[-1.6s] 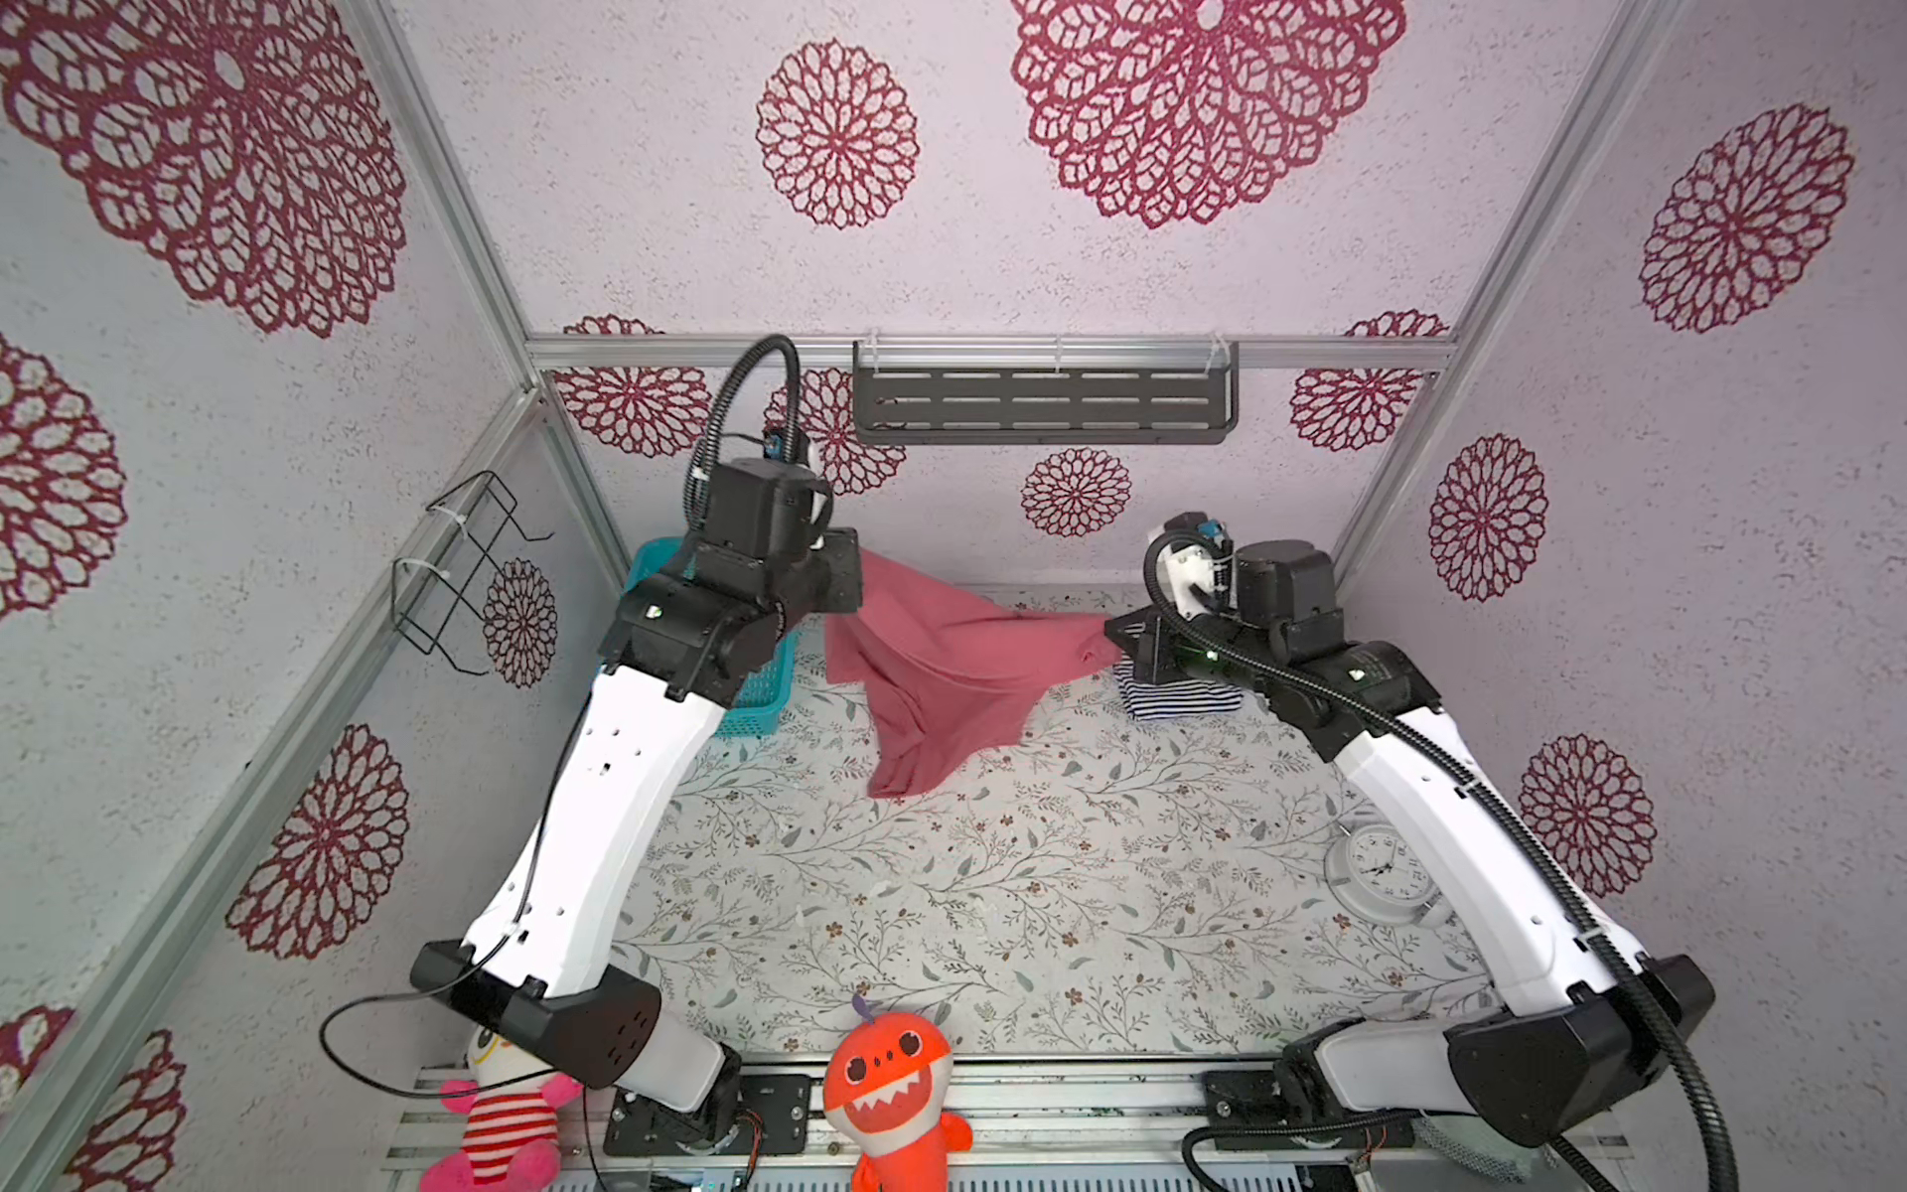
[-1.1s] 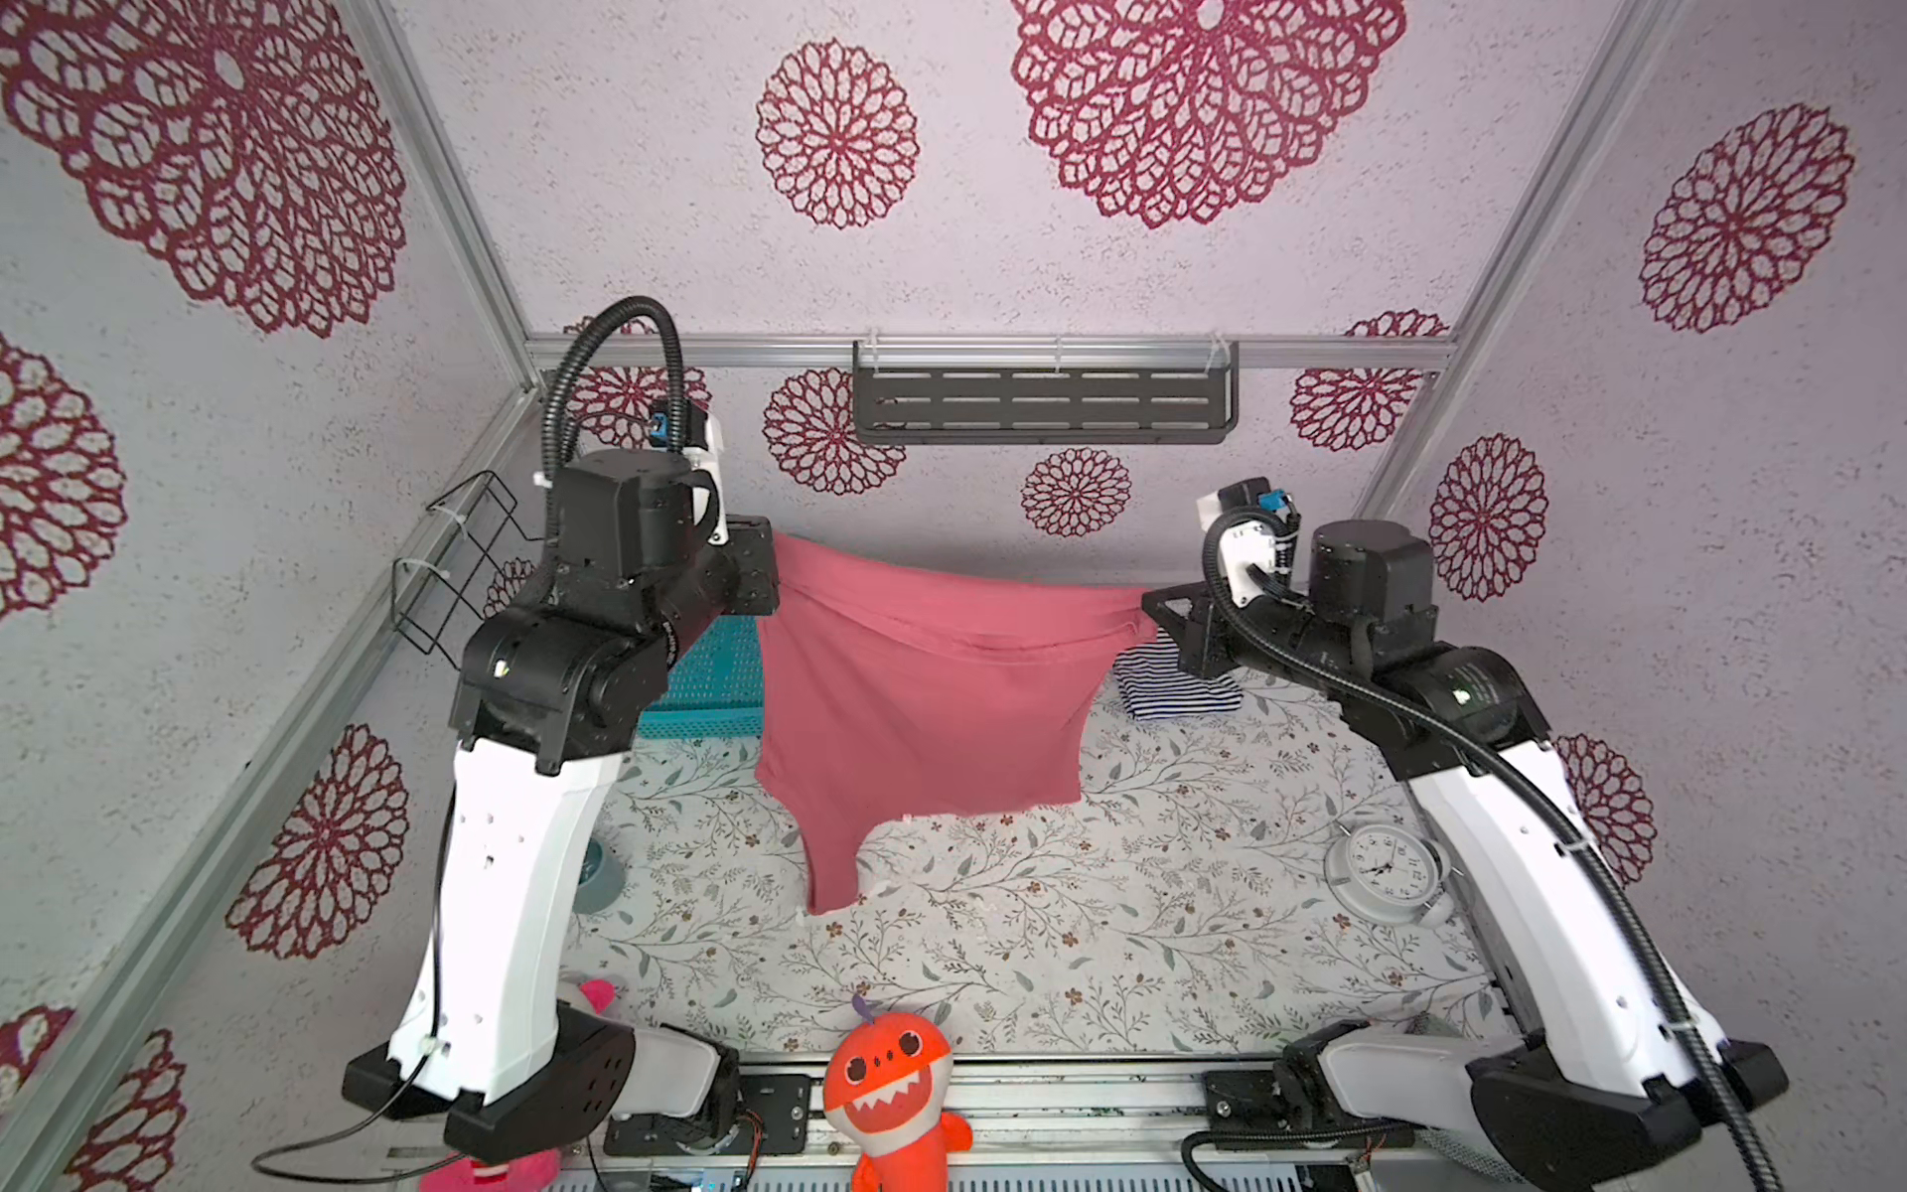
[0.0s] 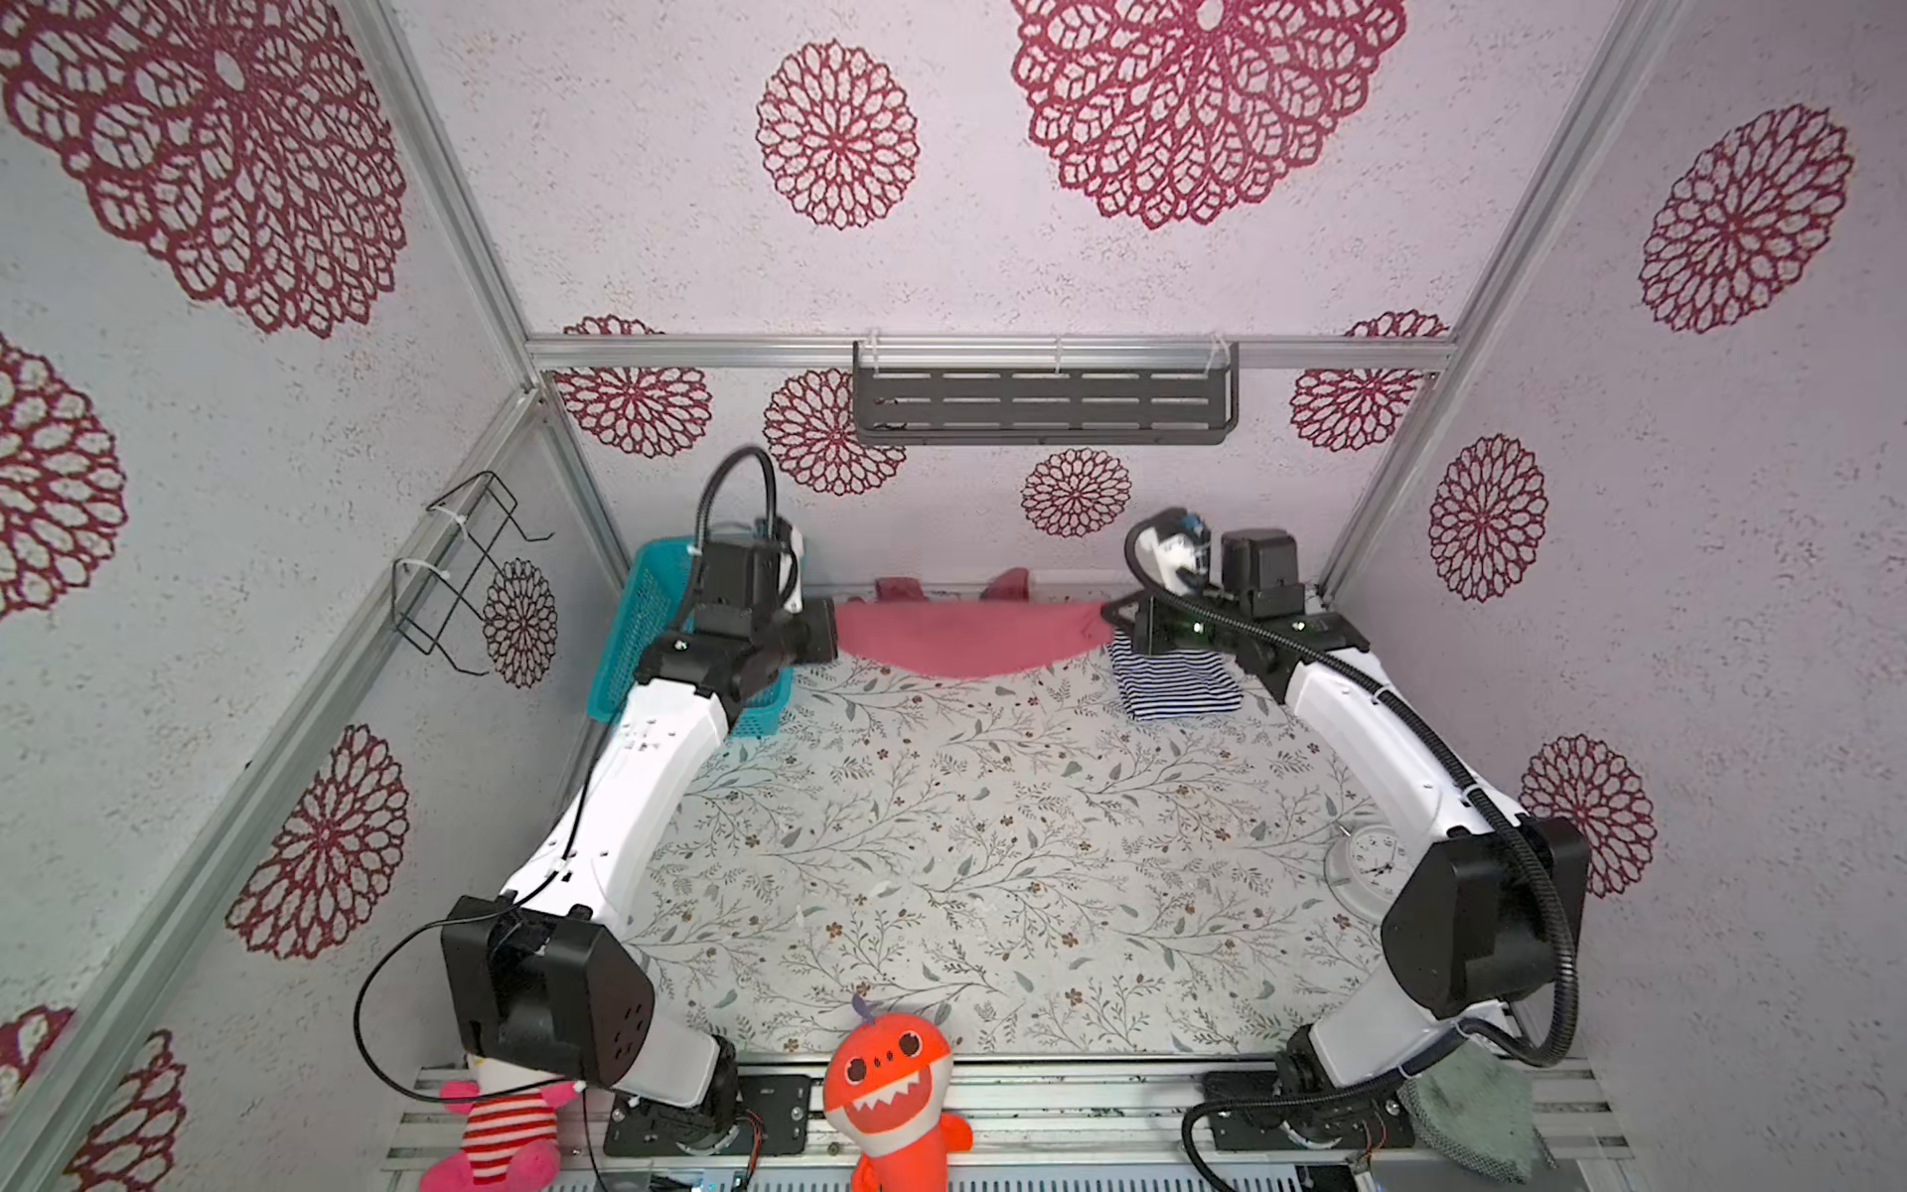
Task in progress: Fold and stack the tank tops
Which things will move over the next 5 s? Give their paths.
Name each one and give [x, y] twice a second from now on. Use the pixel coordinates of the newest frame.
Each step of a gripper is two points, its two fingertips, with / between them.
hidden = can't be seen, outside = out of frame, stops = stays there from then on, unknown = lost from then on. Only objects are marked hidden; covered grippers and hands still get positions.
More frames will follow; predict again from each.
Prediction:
red tank top: [965, 629] [977, 763] [977, 763] [977, 763] [1013, 769] [1013, 769] [1004, 778] [1017, 850] [1009, 867] [991, 834] [971, 793]
robot's left gripper: [826, 619]/[827, 619] [848, 879]/[850, 878] [830, 845]/[865, 835] [868, 858]/[895, 850] [919, 869]/[958, 860] [906, 703]/[932, 698] [909, 772]/[929, 768] [898, 946]/[931, 933] [912, 751]/[939, 744] [939, 749]/[964, 742] [897, 689]/[938, 682]
robot's right gripper: [1106, 608]/[1108, 608] [1127, 843]/[1131, 844] [1116, 815]/[1130, 815] [1114, 852]/[1123, 852] [1186, 806]/[1199, 807] [1057, 827]/[1077, 827] [1074, 850]/[1093, 852] [1134, 838]/[1154, 842] [1140, 777]/[1161, 780] [1117, 769]/[1136, 772] [1099, 723]/[1128, 727]

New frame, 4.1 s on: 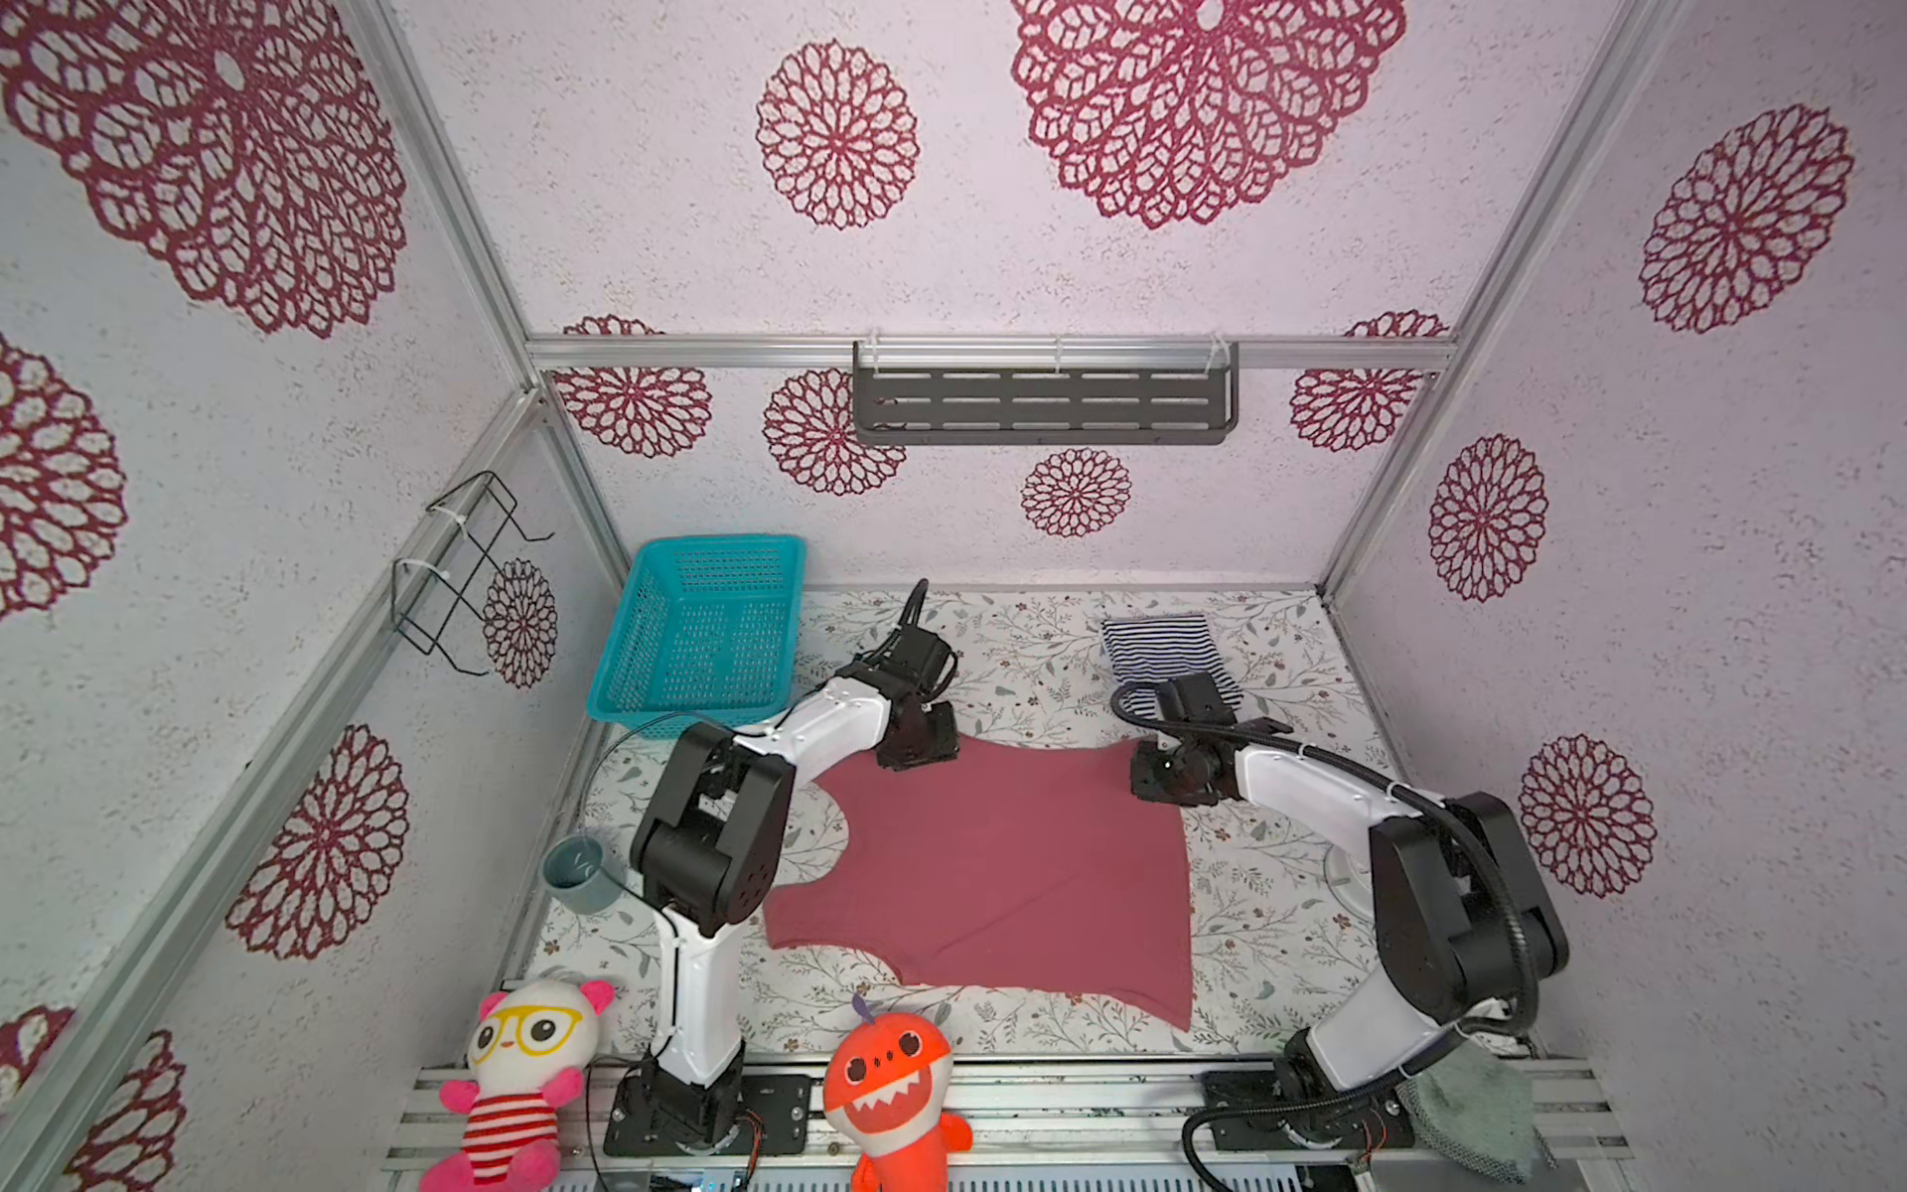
red tank top: [1007, 867] [987, 826] [971, 793] [970, 793] [965, 793] [963, 796] [961, 799] [961, 799] [969, 789] stops
robot's left gripper: [926, 756]/[952, 751] [933, 731]/[957, 724] [883, 700]/[930, 693] [848, 907]/[898, 873] [869, 924]/[895, 879] [886, 894]/[897, 874] [890, 899]/[891, 898] [881, 880]/[882, 880] [884, 838]/[884, 838] [889, 777]/[904, 771] [804, 842]/[850, 827]
robot's right gripper: [1138, 781]/[1157, 784] [1110, 754]/[1128, 757] [1108, 723]/[1140, 728] [1141, 901]/[1176, 903] [1128, 930]/[1165, 933] [1127, 935]/[1150, 937] [1148, 937]/[1151, 937] [1162, 907]/[1164, 907] [1167, 848]/[1169, 848] [1157, 777]/[1161, 777] [1149, 780]/[1178, 779]

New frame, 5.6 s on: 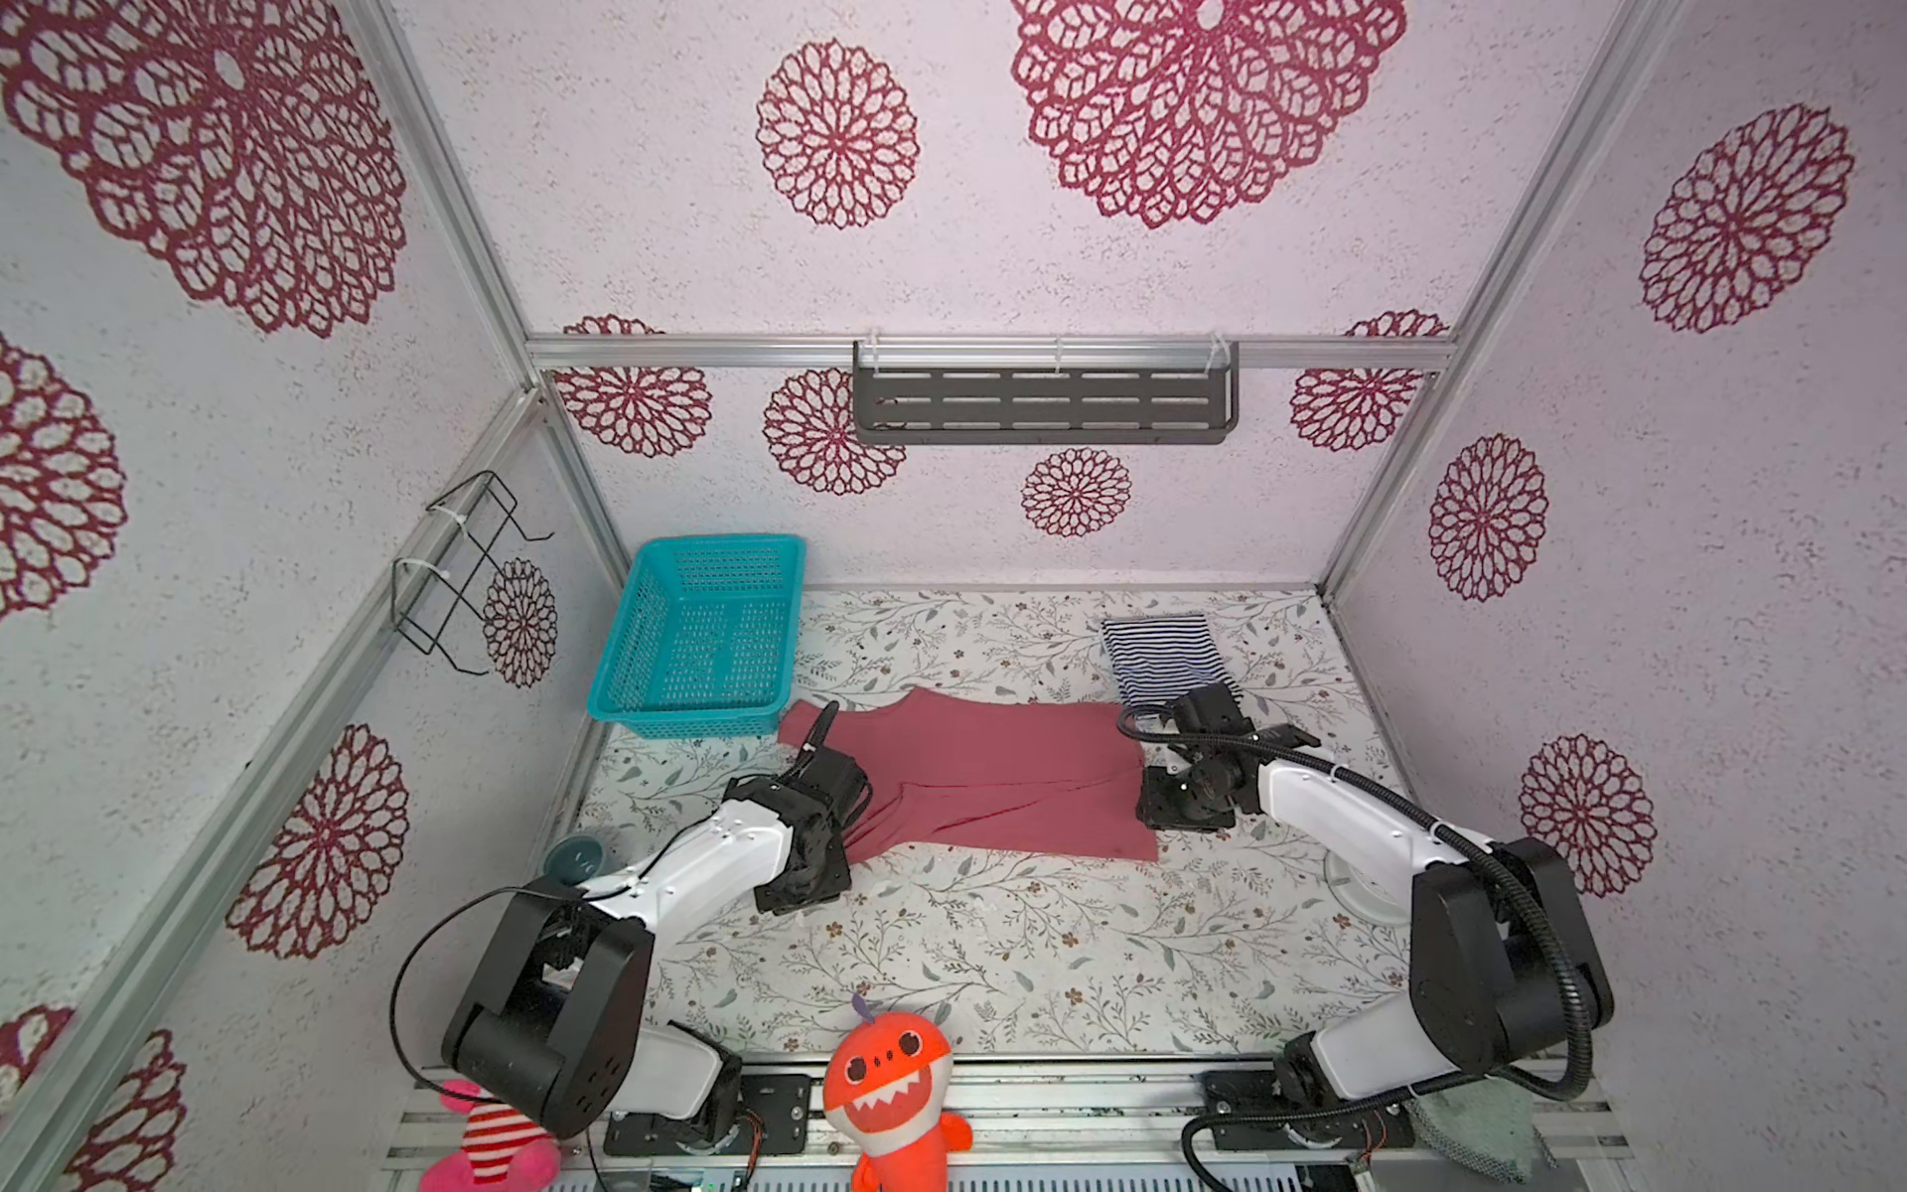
red tank top: [977, 778] [971, 778] [971, 778] [971, 778] [971, 778] [971, 781] [961, 830] [953, 861] stops
robot's left gripper: [794, 898]/[817, 891] [778, 845]/[779, 845] [765, 792]/[765, 792] [715, 809]/[759, 799] [778, 799]/[811, 792] [897, 815]/[921, 811] [882, 902]/[908, 896] [875, 748]/[918, 745] [869, 763]/[903, 768] [874, 771]/[891, 773] [883, 770]/[886, 770]
robot's right gripper: [1138, 814]/[1166, 816] [1120, 826]/[1145, 828] [1127, 836]/[1138, 837] [1141, 824]/[1159, 825] [1119, 825]/[1131, 825] [1130, 841]/[1139, 841] [1155, 894]/[1167, 895] [1142, 764]/[1158, 762] [1136, 750]/[1152, 747] [1117, 736]/[1133, 733] [1087, 744]/[1103, 740]

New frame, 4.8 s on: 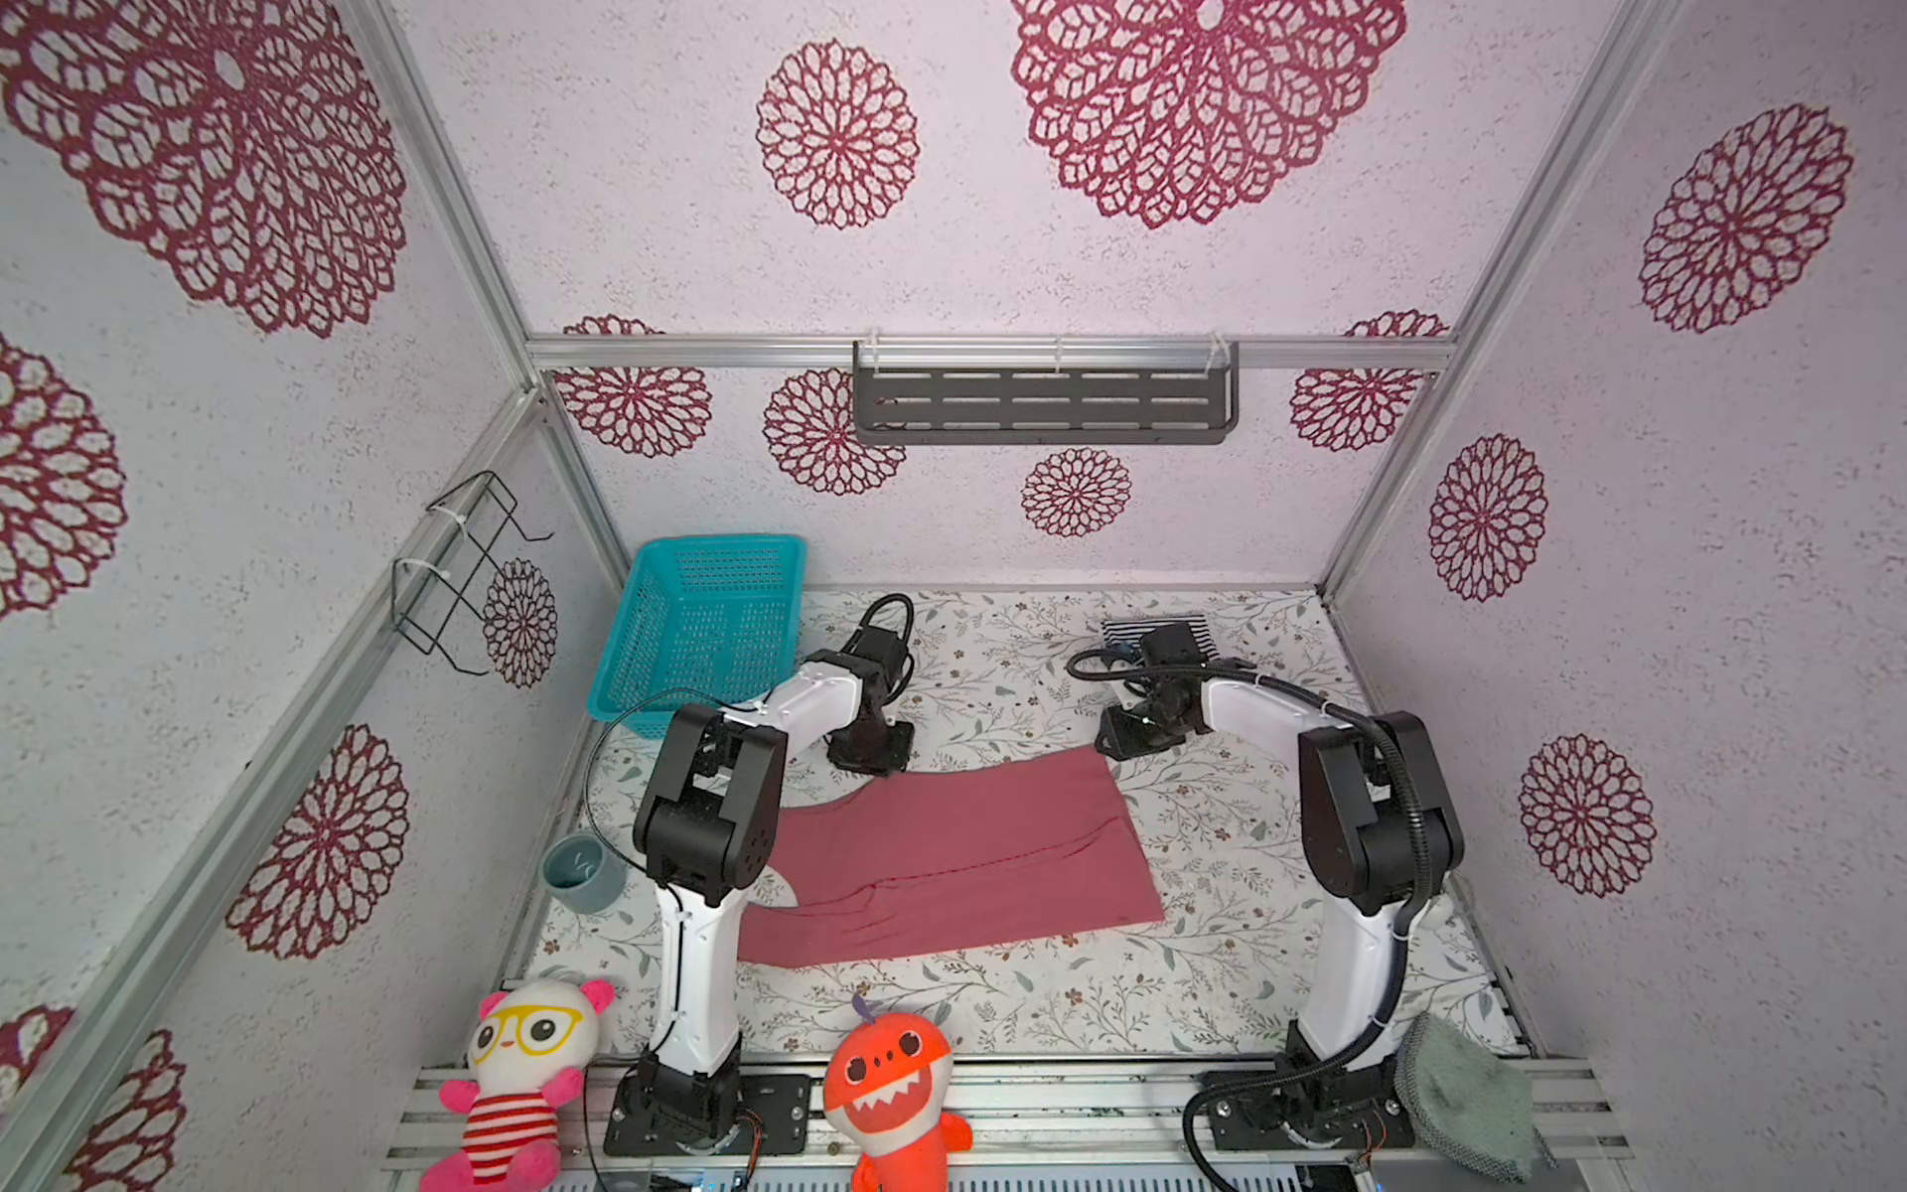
robot's left gripper: [882, 771]/[886, 772] [886, 761]/[889, 762] [884, 746]/[888, 747] [868, 775]/[873, 775] [808, 874]/[866, 858] [830, 848]/[866, 834] [852, 865]/[886, 850] [851, 893]/[885, 877] [839, 906]/[877, 888] [862, 866]/[902, 849] [861, 890]/[899, 872]
robot's right gripper: [1097, 747]/[1116, 743] [1092, 737]/[1094, 736] [1113, 729]/[1115, 728] [1125, 773]/[1127, 772] [1128, 823]/[1164, 810] [1094, 806]/[1116, 806] [1072, 871]/[1090, 875] [1111, 857]/[1113, 857] [1151, 884]/[1156, 885] [1086, 815]/[1103, 814] [1120, 819]/[1133, 820]

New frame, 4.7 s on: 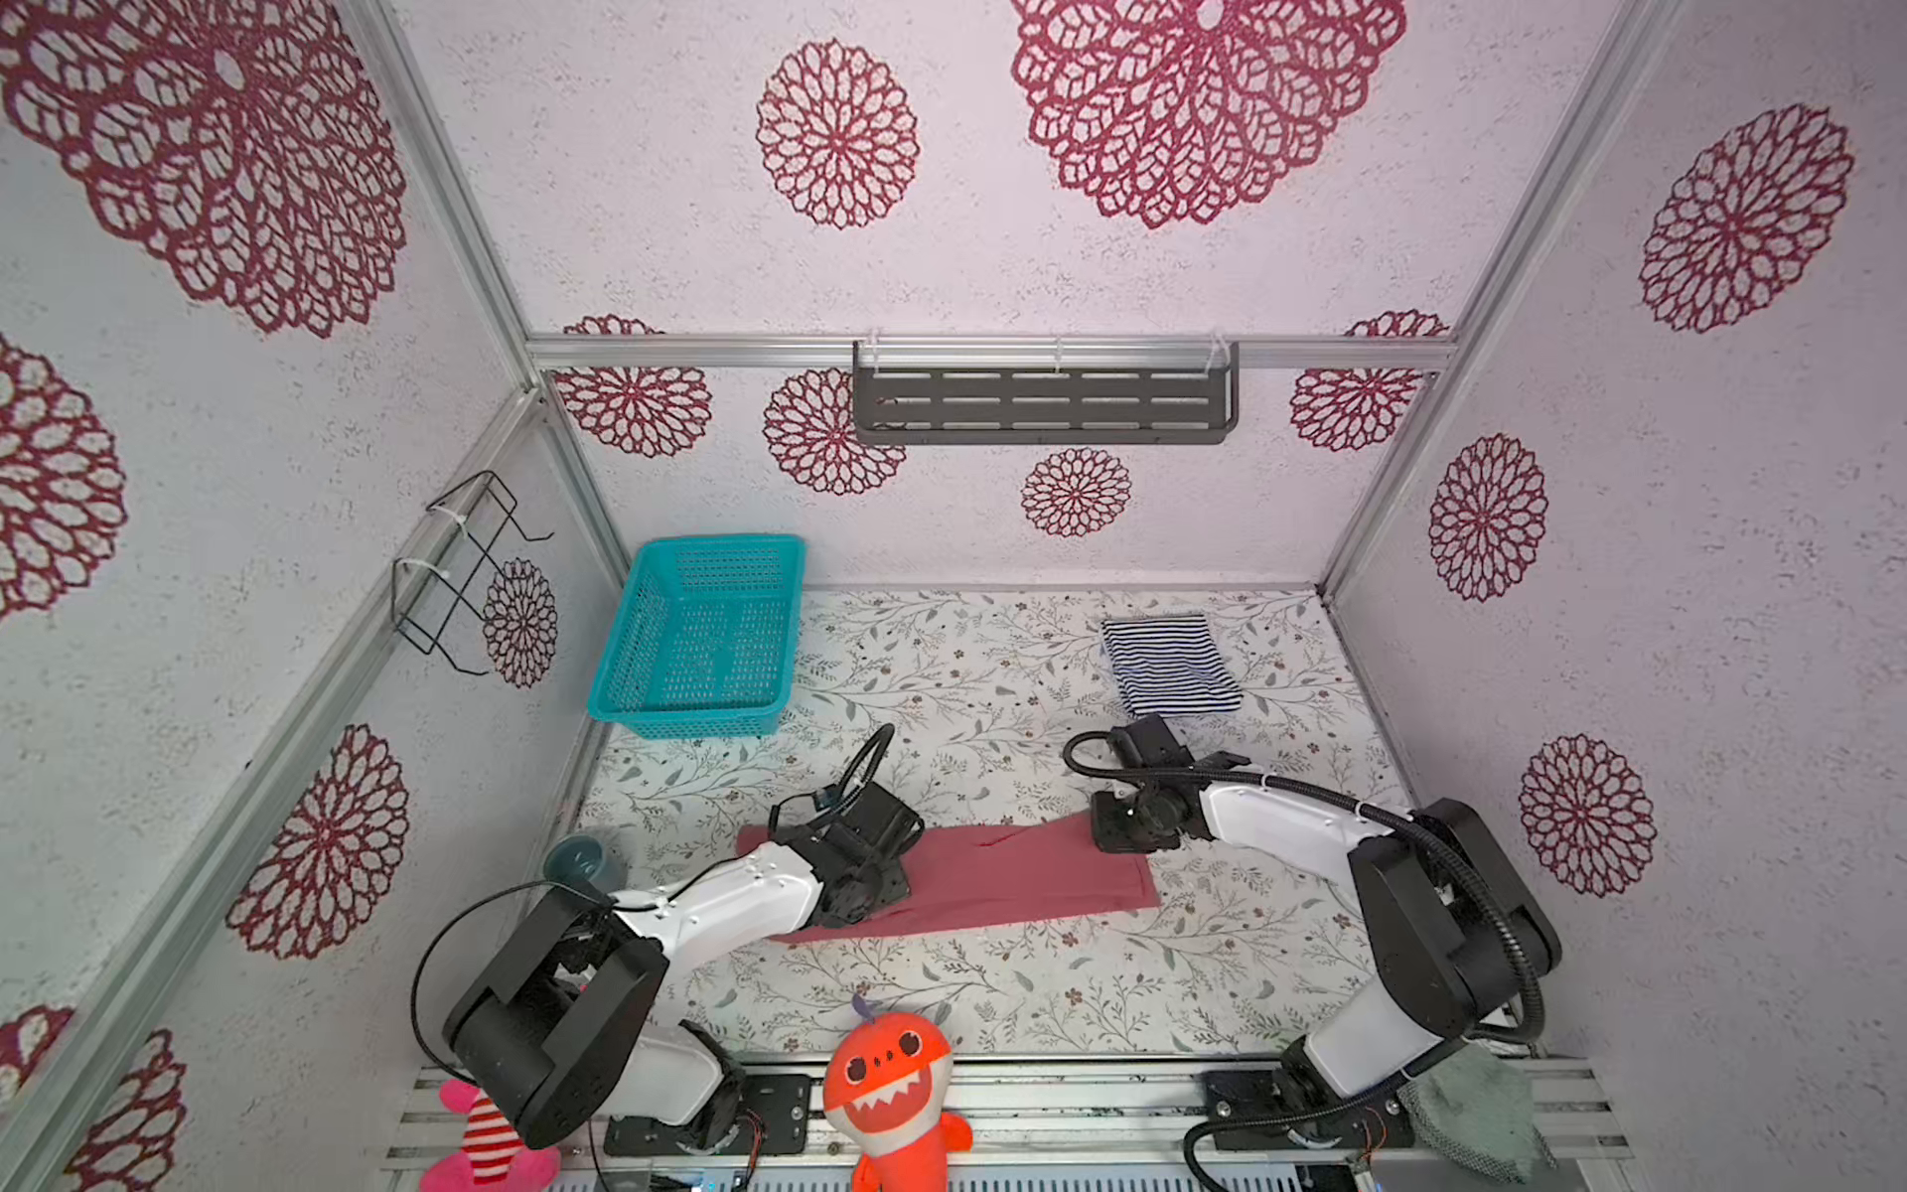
red tank top: [953, 876] [953, 874] [956, 871] [1021, 826] [1027, 809] [1030, 810] [1011, 792] [995, 778] stops
robot's left gripper: [858, 896]/[895, 880] [860, 868]/[911, 848] [841, 917]/[872, 901] [889, 792]/[921, 779] [903, 710]/[949, 712] [911, 754]/[949, 749] [955, 702]/[990, 695] [892, 725]/[943, 715] [896, 923]/[938, 900] [936, 934]/[959, 916] [952, 924]/[959, 917]
robot's right gripper: [1096, 835]/[1109, 835] [1116, 781]/[1153, 783] [1093, 832]/[1095, 831] [1131, 855]/[1134, 855] [1068, 849]/[1094, 849] [1099, 859]/[1111, 858] [1043, 898]/[1064, 901] [1065, 865]/[1098, 873] [1060, 914]/[1087, 922] [1052, 905]/[1079, 912] [1049, 906]/[1065, 911]

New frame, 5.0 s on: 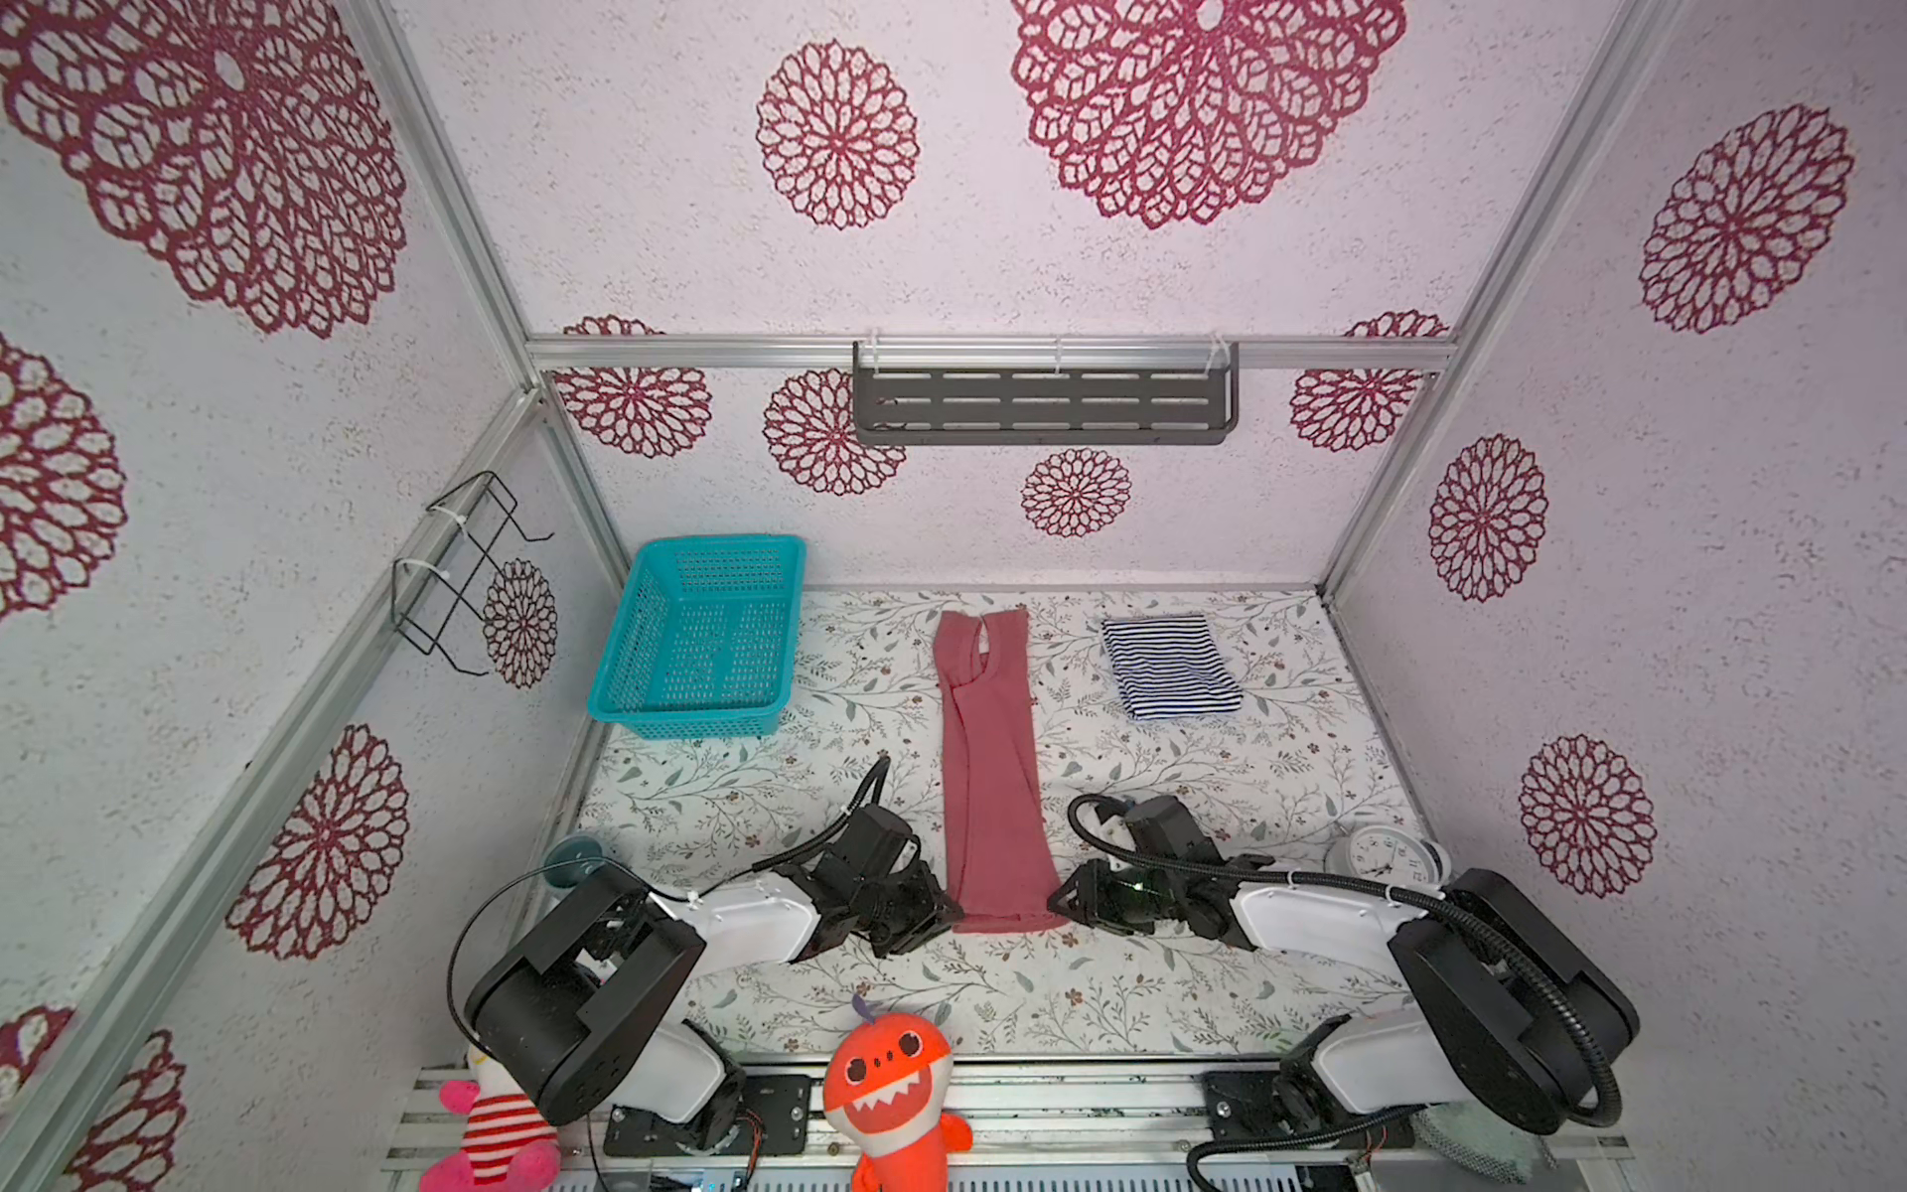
red tank top: [995, 778] [993, 780] [991, 768] [989, 742] [989, 733] [989, 733] [989, 733] [989, 733] [989, 721] stops
robot's left gripper: [951, 925]/[961, 916] [956, 927]/[956, 927] [939, 867]/[940, 867] [944, 795]/[945, 794] [936, 730]/[959, 719] [910, 713]/[935, 702] [937, 761]/[957, 752] [951, 763]/[952, 763] [951, 702]/[951, 702] [929, 712]/[955, 701] [957, 722]/[985, 712]
robot's right gripper: [1049, 905]/[1066, 911] [1052, 925]/[1054, 925] [1049, 873]/[1050, 873] [1042, 794]/[1043, 794] [1025, 725]/[1055, 724] [1060, 724]/[1083, 724] [1025, 763]/[1052, 765] [1032, 755]/[1036, 755] [1032, 716]/[1033, 716] [1015, 697]/[1052, 697] [1026, 724]/[1040, 724]

